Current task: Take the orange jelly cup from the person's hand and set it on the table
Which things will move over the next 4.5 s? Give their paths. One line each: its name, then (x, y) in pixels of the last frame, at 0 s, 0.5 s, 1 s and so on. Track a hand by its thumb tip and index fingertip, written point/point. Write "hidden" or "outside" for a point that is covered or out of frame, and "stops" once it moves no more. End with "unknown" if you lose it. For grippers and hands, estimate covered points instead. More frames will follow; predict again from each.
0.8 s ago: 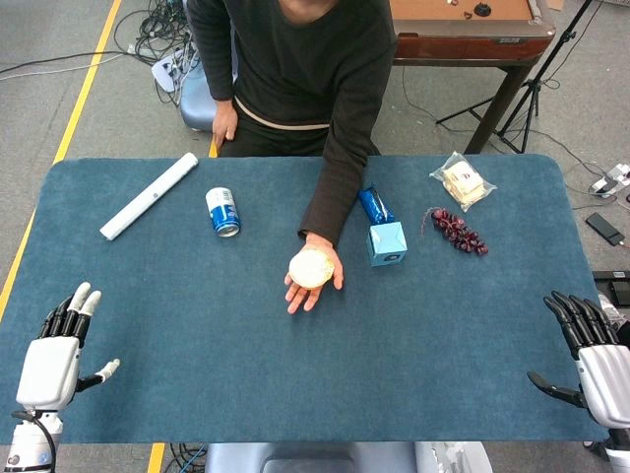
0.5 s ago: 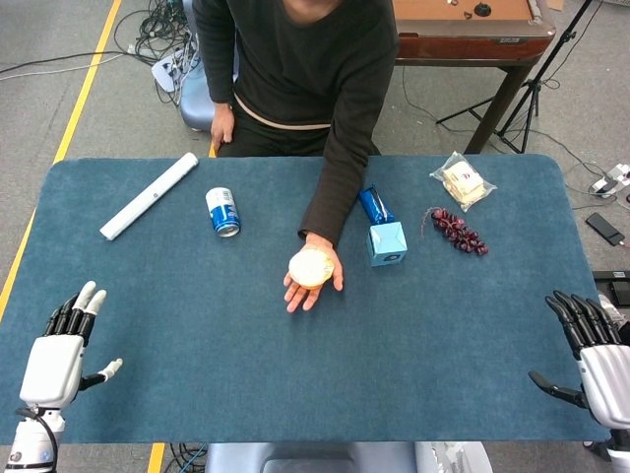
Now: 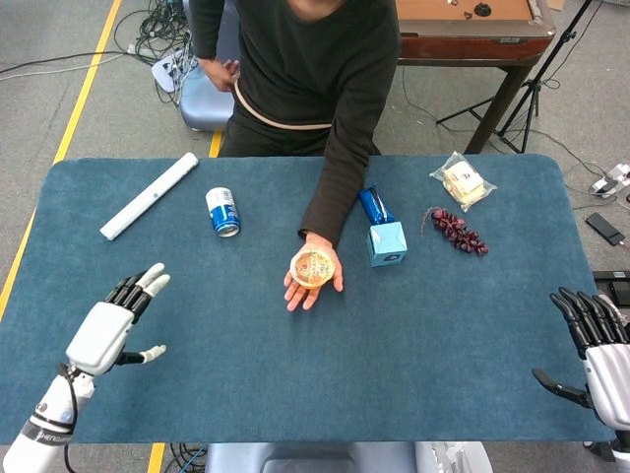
orange jelly cup: (311, 268) (311, 268) (311, 268) (311, 268) (311, 268) (288, 256) (260, 256) (236, 274) (231, 280) (228, 281)
left robot hand: (163, 348)/(167, 278) (232, 323)/(260, 261) (274, 302)/(309, 245) (294, 299)/(334, 250) (302, 294)/(333, 254) (284, 281)/(308, 238) (258, 280)/(277, 237) (234, 296)/(257, 253) (223, 289)/(248, 235) (183, 289)/(193, 224)
right robot hand: (534, 371)/(551, 295) (532, 372)/(548, 296) (532, 372)/(548, 296) (539, 374)/(556, 298) (546, 376)/(566, 302) (543, 376)/(563, 301) (539, 376)/(558, 300) stops
human hand on the left: (235, 80)/(237, 65) (242, 52)/(243, 56) (242, 47)/(243, 57) (243, 48)/(244, 57) (243, 48)/(244, 57) (243, 48)/(244, 57) (243, 48)/(244, 57) (241, 52)/(243, 65) outside outside

